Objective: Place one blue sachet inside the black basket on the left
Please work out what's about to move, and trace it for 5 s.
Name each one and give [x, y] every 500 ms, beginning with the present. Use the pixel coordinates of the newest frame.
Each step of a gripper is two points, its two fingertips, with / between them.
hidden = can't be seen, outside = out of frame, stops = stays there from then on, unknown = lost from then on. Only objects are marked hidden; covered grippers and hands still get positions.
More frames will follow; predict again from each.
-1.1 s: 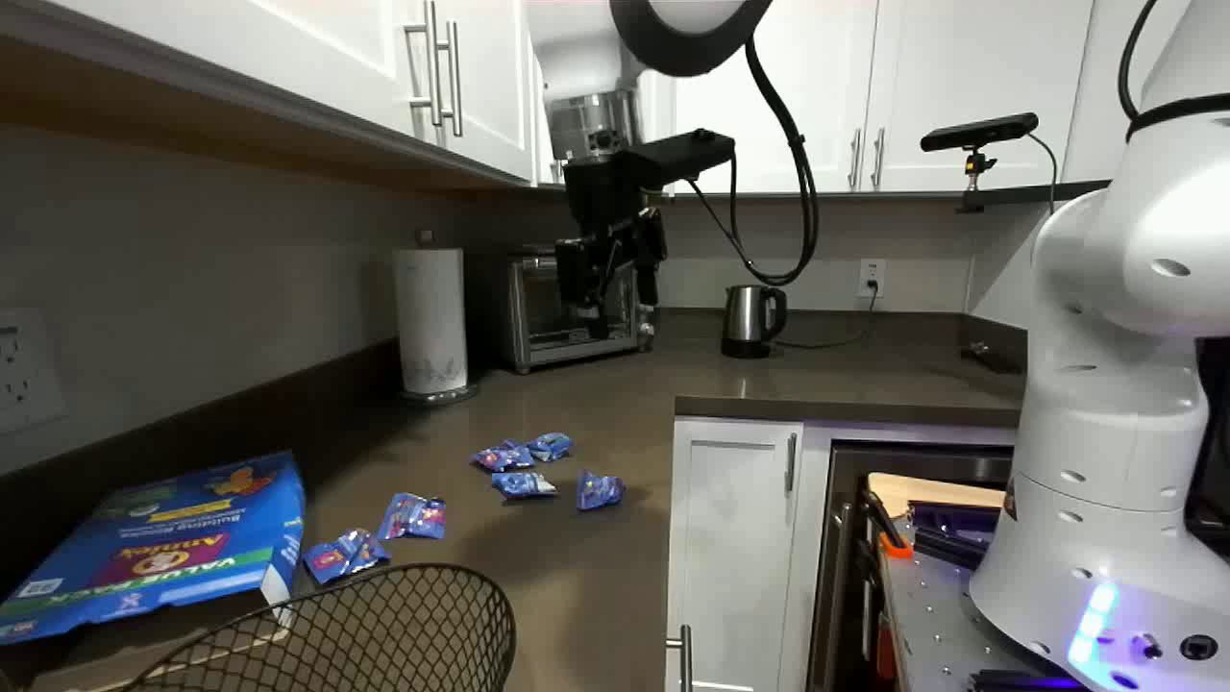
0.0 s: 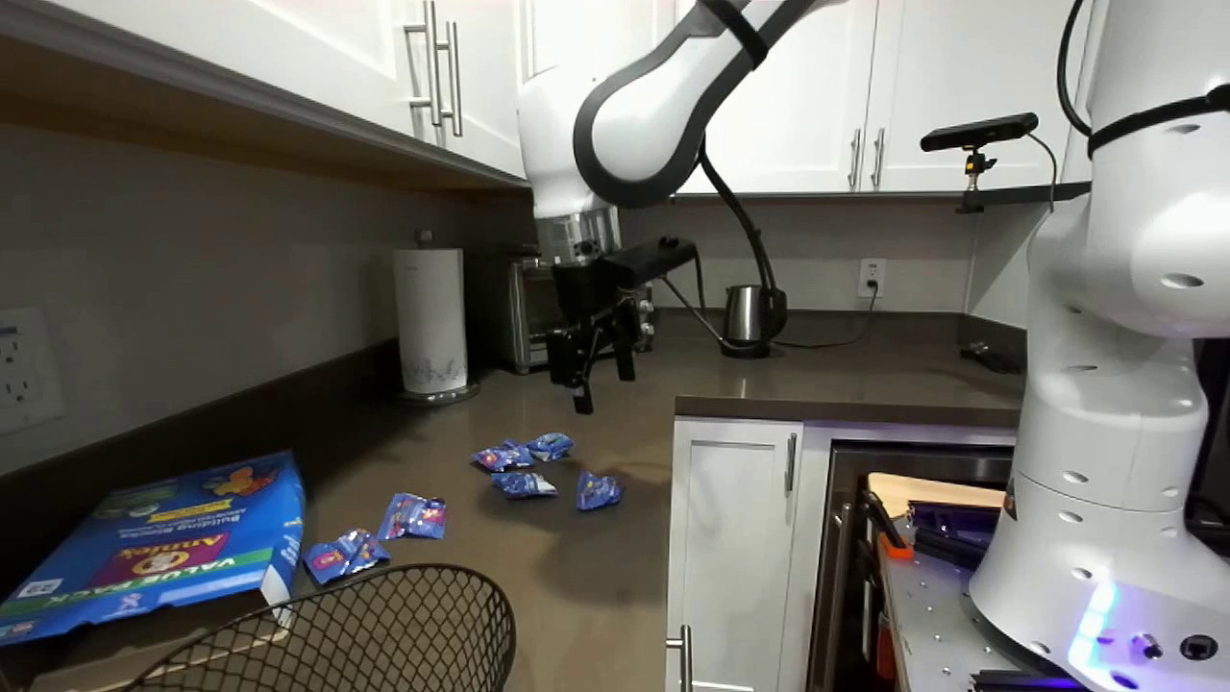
blue sachet: [600, 492] [598, 492] [590, 492] [587, 463] [586, 433] [574, 447] [553, 484] [492, 536] [445, 561] [434, 565] hidden
gripper: [627, 380]/[587, 411] [615, 454]/[579, 488] [597, 486]/[579, 505] [594, 465]/[589, 472] [584, 424]/[581, 431] [586, 440]/[588, 449] [563, 485]/[570, 494] [489, 529]/[499, 539] [437, 565]/[446, 574] [435, 565]/[444, 574] [430, 563]/[456, 587]

